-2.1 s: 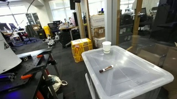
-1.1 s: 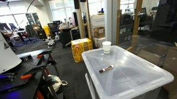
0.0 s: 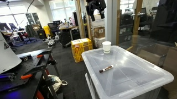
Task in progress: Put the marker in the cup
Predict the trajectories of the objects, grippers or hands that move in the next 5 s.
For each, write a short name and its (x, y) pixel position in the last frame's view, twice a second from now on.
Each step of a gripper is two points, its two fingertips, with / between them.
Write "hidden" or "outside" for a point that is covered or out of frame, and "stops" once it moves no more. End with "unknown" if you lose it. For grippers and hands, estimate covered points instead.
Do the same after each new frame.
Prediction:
gripper: (103, 18)/(94, 21) (104, 28)/(95, 29) (104, 30)/(95, 30) (106, 35)/(96, 35) (107, 43)/(96, 43) (105, 53)/(95, 50) (106, 59)/(97, 55) (109, 63)/(101, 57) (110, 67)/(103, 61) (110, 68)/(103, 62) (110, 70)/(103, 63)

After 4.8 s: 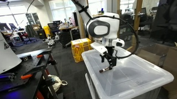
brown and white marker: (106, 69) (106, 69) (105, 68) (105, 65) (102, 59) (98, 52) (95, 47) (96, 45) (99, 45) (103, 43) (105, 41)
gripper: (110, 69)/(103, 63) (109, 70)/(104, 65) (108, 69)/(107, 67) (108, 67)/(107, 65) (105, 59)/(104, 58) (101, 52)/(100, 51) (99, 47)/(98, 46) (99, 45)/(98, 45) (100, 44)/(100, 44) (103, 43)/(104, 42) (104, 41)/(105, 41)

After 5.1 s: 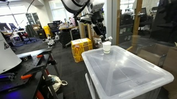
brown and white marker: (105, 41) (104, 40) (103, 40) (104, 38) (105, 34) (106, 30) (105, 30) (106, 33) (106, 35) (107, 37) (108, 39)
gripper: (104, 41)/(105, 41) (103, 41)/(105, 40) (102, 41)/(104, 40) (103, 38)/(105, 37) (105, 34)/(106, 33) (105, 31)/(106, 30) (104, 31)/(105, 30) (105, 33)/(106, 33) (107, 35)/(107, 34) (107, 37)/(108, 36) (108, 38)/(108, 38)

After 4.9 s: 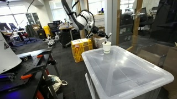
brown and white marker: (108, 38) (108, 40) (109, 40) (108, 44) (107, 48) stops
gripper: (108, 38)/(108, 38) (108, 39)/(109, 39) (109, 40)/(109, 40) (108, 41)/(109, 40) (108, 42)/(109, 40) (107, 41)/(109, 39) (109, 39)/(110, 36) (107, 36)/(110, 32) (106, 35)/(111, 30) (105, 35)/(109, 30) (105, 37)/(106, 33)

